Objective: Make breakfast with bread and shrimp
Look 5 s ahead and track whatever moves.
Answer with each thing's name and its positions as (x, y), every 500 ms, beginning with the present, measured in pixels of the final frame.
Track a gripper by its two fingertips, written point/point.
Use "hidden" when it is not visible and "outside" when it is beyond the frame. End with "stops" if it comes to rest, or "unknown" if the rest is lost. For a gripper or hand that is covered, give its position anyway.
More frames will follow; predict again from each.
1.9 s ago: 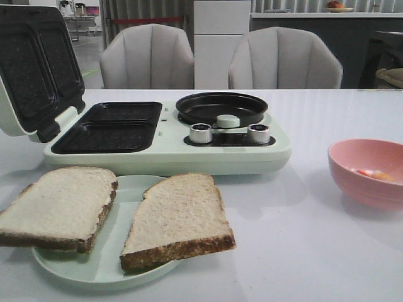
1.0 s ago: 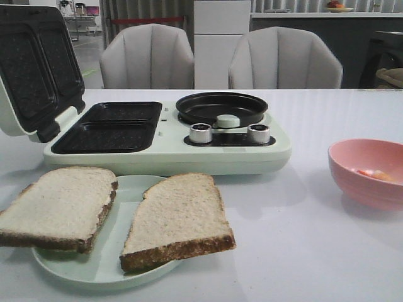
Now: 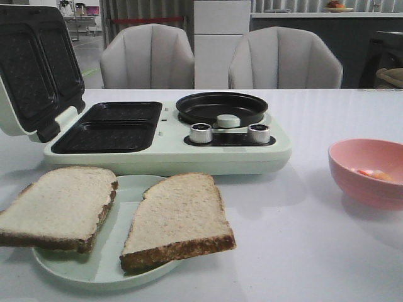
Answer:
bread slice: (58, 208) (58, 208) (58, 208) (58, 208) (58, 208) (57, 200) (69, 147) (103, 41) (129, 38) (131, 61) (129, 85)
robot's left gripper: outside outside outside outside (26, 194)/(23, 251) (26, 209)/(25, 237) (26, 139)/(28, 157) (54, 30)/(61, 49) (97, 25)/(102, 39) (114, 69)/(117, 79) (112, 80)/(117, 94)

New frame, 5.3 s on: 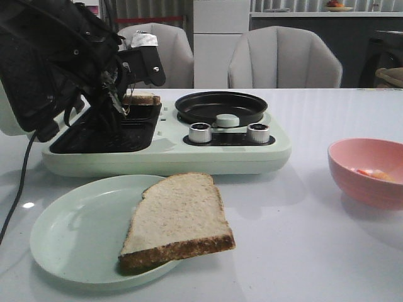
bread slice: (178, 221) (178, 221) (178, 221) (178, 221) (178, 221) (178, 221) (178, 221) (179, 221) (181, 221) (183, 182) (162, 106)
robot's left gripper: (111, 75)/(120, 100) (97, 62)/(107, 91) (75, 54)/(95, 86) outside/(26, 55) outside outside outside stops
robot's right gripper: outside outside outside outside outside (302, 180)/(352, 199) (220, 199)/(268, 219) (190, 199)/(232, 215) (193, 217)/(212, 224) (193, 170)/(212, 177) (169, 60)/(187, 72)

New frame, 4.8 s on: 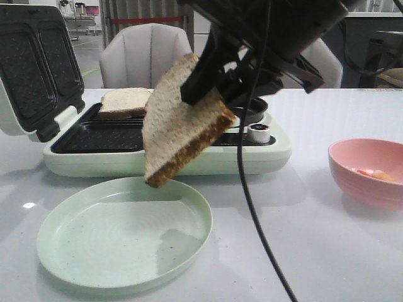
bread slice: (184, 120) (125, 83) (95, 115) (108, 130) stops
robot's right gripper: (187, 101)/(206, 111) (131, 59)/(146, 70) (97, 94)/(114, 105) (132, 75)/(162, 90) (165, 8)/(205, 8) (313, 15)/(358, 7) outside outside stops

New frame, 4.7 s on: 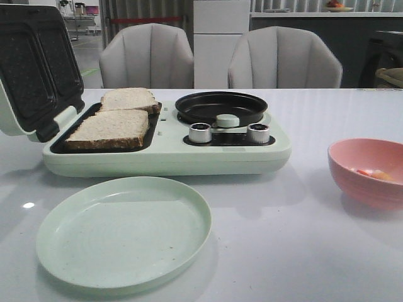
breakfast maker lid: (35, 70) (35, 70) (36, 69) (75, 95) (107, 116) stops
robot's left gripper: outside outside outside (31, 45)/(38, 40) (86, 40)/(92, 36) (153, 11)/(162, 8) (68, 23)/(77, 22) (5, 54)/(11, 53) stops

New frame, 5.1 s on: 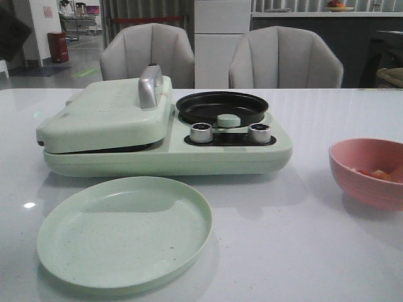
pink bowl: (374, 174) (374, 174) (377, 164) (318, 109) (259, 52) (230, 38) (233, 21) (244, 5) (246, 11) (244, 22) (244, 10)
shrimp: (375, 176) (375, 176) (377, 166) (319, 122) (259, 76) (231, 67) (233, 52) (242, 27) (242, 36) (240, 54) (244, 93)
robot's right gripper: outside outside outside (367, 48)/(379, 46) (277, 7)/outside outside outside outside outside outside outside

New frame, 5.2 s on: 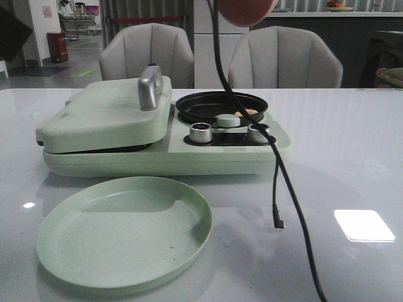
pink bowl: (244, 1) (271, 19) (315, 80) (359, 143) (369, 170) (369, 174) stops
robot's left gripper: (6, 55)/(12, 54) (6, 55)/(12, 54) (6, 55)/(12, 54) (6, 55)/(12, 54) (6, 55)/(12, 54) (6, 55)/(12, 54) (6, 55)/(12, 54) (6, 55)/(12, 54) (6, 55)/(12, 54) (4, 54)/(10, 55) outside/(2, 49)
robot's right gripper: outside outside outside outside outside (356, 65)/(393, 63) outside outside outside stops

